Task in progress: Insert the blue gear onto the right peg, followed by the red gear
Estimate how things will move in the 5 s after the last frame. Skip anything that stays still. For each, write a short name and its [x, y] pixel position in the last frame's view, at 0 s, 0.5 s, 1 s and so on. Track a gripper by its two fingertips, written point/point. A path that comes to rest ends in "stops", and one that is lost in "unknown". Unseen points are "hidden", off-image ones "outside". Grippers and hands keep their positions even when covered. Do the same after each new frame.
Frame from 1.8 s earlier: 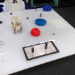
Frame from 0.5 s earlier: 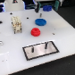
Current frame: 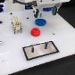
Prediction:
blue gear: [41, 22] [41, 22] [41, 22] [41, 22] [42, 21] [43, 19] [45, 19] [47, 21] [49, 28] [50, 34] [50, 40]
robot gripper: [36, 17]/[54, 15] [36, 20]/[52, 18] [35, 23]/[50, 21] [34, 26]/[48, 23] [36, 24]/[49, 22] [37, 22]/[49, 20] [39, 22]/[52, 20] [40, 25]/[55, 22] [41, 32]/[57, 29] [42, 39]/[59, 36] [42, 45]/[59, 41]

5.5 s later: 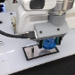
blue gear: [49, 43] [49, 42] [49, 41] [49, 40] [47, 42] [47, 44] [47, 45] [47, 47] [46, 48] stops
robot gripper: [41, 48]/[58, 45] [41, 47]/[58, 44] [41, 46]/[58, 43] [41, 45]/[58, 42] [39, 47]/[56, 44] [39, 49]/[56, 45] [40, 49]/[57, 45] [40, 47]/[61, 43] [40, 41]/[62, 37] [38, 31]/[60, 27] [34, 29]/[54, 26]

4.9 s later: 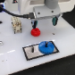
red gear: [36, 32] [36, 32] [36, 32] [36, 32] [36, 32] [36, 32] [36, 31] [37, 30] [39, 29] [41, 28] [45, 28]
robot gripper: [35, 29]/[55, 26] [33, 30]/[52, 27] [28, 31]/[47, 28] [27, 33]/[46, 30] [27, 35]/[46, 32] [27, 36]/[46, 33] [28, 36]/[46, 33] [31, 34]/[45, 32] [33, 33]/[45, 31] [36, 33]/[48, 31] [38, 33]/[51, 31]

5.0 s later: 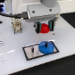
red gear: [45, 28] [47, 33] [47, 39] [47, 41] [47, 40] [47, 41] [47, 41] [47, 41] [48, 41] [48, 41] [47, 44]
robot gripper: [38, 33]/[51, 31] [41, 38]/[54, 36] [41, 44]/[55, 41] [41, 46]/[54, 44] [41, 45]/[54, 43] [41, 46]/[54, 43] [41, 46]/[54, 43] [41, 46]/[54, 43] [41, 46]/[55, 43] [42, 46]/[55, 44] [41, 49]/[54, 47]

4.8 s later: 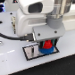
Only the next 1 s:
red gear: [47, 44] [47, 45] [47, 45]
robot gripper: [41, 49]/[54, 46] [41, 50]/[54, 47] [39, 49]/[58, 46]

